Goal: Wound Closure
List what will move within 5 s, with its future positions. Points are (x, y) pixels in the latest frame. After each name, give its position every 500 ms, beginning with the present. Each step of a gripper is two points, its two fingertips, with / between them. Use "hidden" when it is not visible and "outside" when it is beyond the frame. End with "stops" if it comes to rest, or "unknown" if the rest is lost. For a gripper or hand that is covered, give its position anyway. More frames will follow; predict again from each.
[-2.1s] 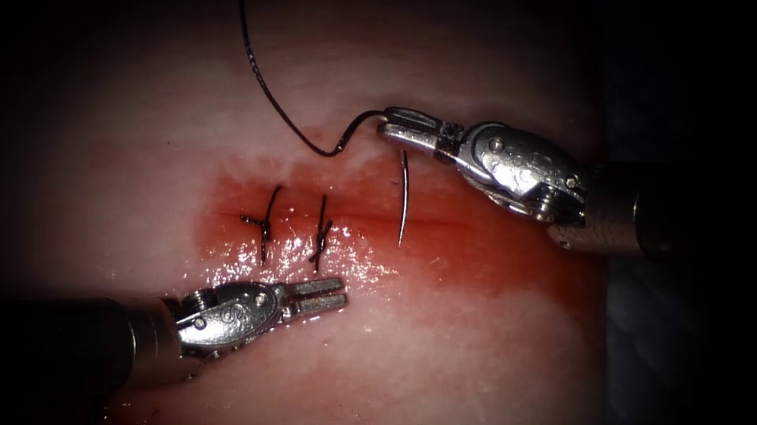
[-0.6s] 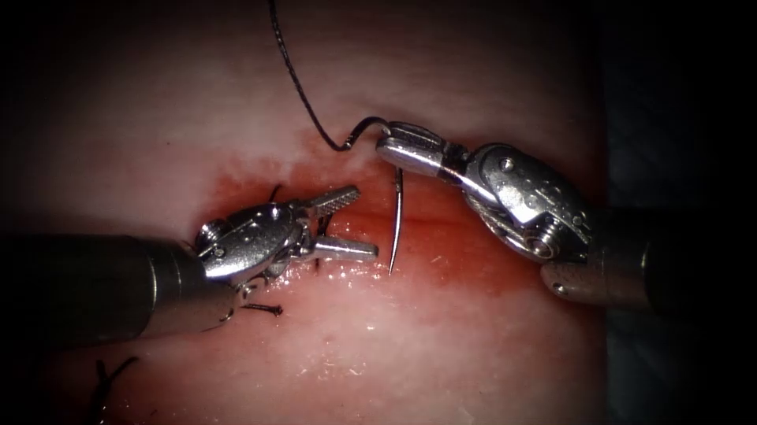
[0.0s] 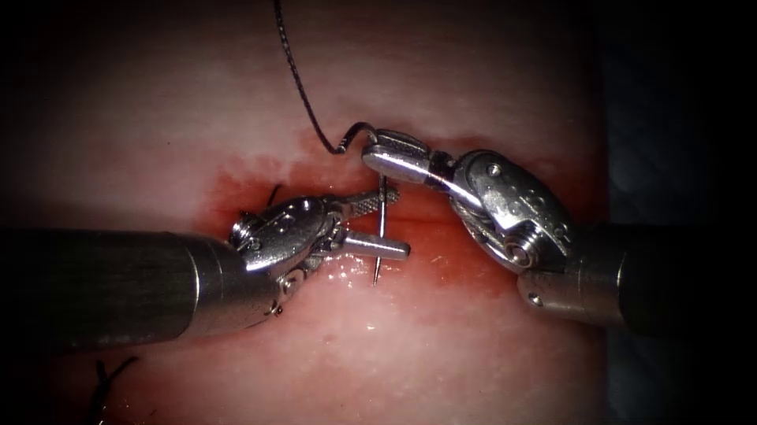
curved suture needle: (382, 203) (365, 213) (359, 214) (364, 216) (362, 216) (359, 217) (356, 218) (356, 221) (358, 228) (362, 229) (387, 202)
black suture thread: (303, 89) (282, 109) (390, 115) (422, 105) (396, 95) (357, 101) (317, 106) (330, 109) (347, 111) (374, 116) (407, 102)
left gripper: (397, 195)/(409, 250) (394, 218)/(396, 235) (380, 215)/(382, 227) (381, 221)/(382, 232) (381, 224)/(383, 233) (382, 225)/(384, 235) (383, 227)/(386, 236) (383, 224)/(386, 235) (384, 227)/(387, 238) (386, 228)/(388, 238) (374, 218)/(383, 252)
right gripper: (371, 135)/(363, 156) (357, 145)/(351, 166) (362, 148)/(357, 186) (379, 120)/(369, 183) (386, 102)/(369, 175) (382, 100)/(361, 173) (378, 98)/(354, 171) (364, 99)/(338, 177) (357, 100)/(332, 178) (350, 146)/(343, 174) (374, 125)/(367, 150)

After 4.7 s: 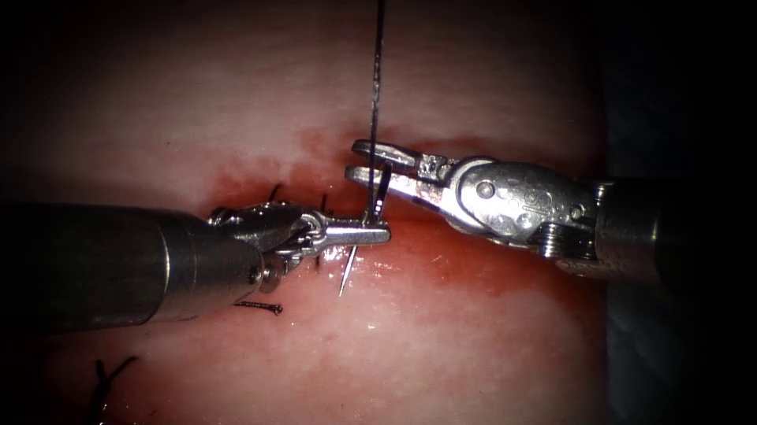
curved suture needle: (364, 228) (401, 185) (421, 148) (419, 131) (411, 131) (402, 139) (396, 151) (392, 162) (385, 183) (379, 208) (376, 232)
black suture thread: (375, 113) (428, 95) (427, 85) (404, 84) (387, 94) (368, 107) (355, 113) (345, 121) (330, 136) (327, 150) (334, 159)
left gripper: (388, 226)/(390, 236) (365, 214)/(379, 263) (357, 215)/(374, 284) (367, 227)/(380, 278) (377, 241)/(384, 266) (379, 257)/(383, 269) (375, 267)/(378, 280) (372, 269)/(376, 283) (369, 271)/(373, 285) (366, 271)/(370, 285) (364, 270)/(367, 284)
right gripper: (352, 146)/(345, 172) (388, 110)/(381, 134) (405, 78)/(399, 100) (403, 63)/(397, 85) (394, 67)/(388, 89) (383, 78)/(378, 99) (377, 89)/(371, 110) (373, 98)/(368, 120) (366, 120)/(362, 141) (362, 146)/(357, 166) (361, 170)/(355, 190)

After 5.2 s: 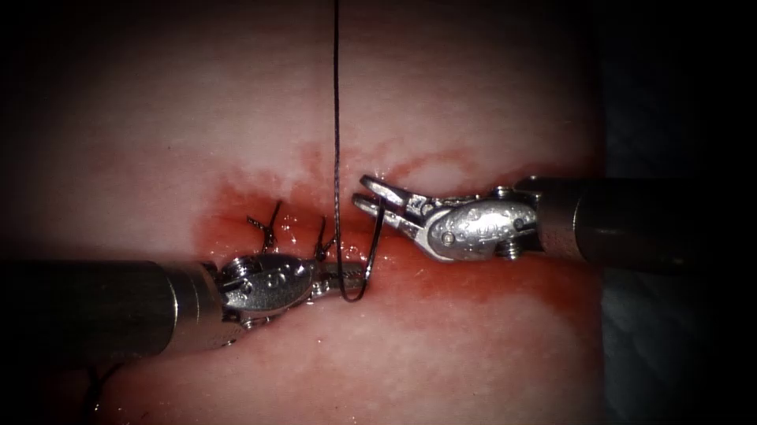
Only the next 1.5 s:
curved suture needle: (375, 242) (369, 245) (362, 248) (358, 250)
right gripper: (361, 179)/(354, 199) (357, 188)/(350, 207) (353, 196)/(345, 214) (350, 201)/(343, 218)

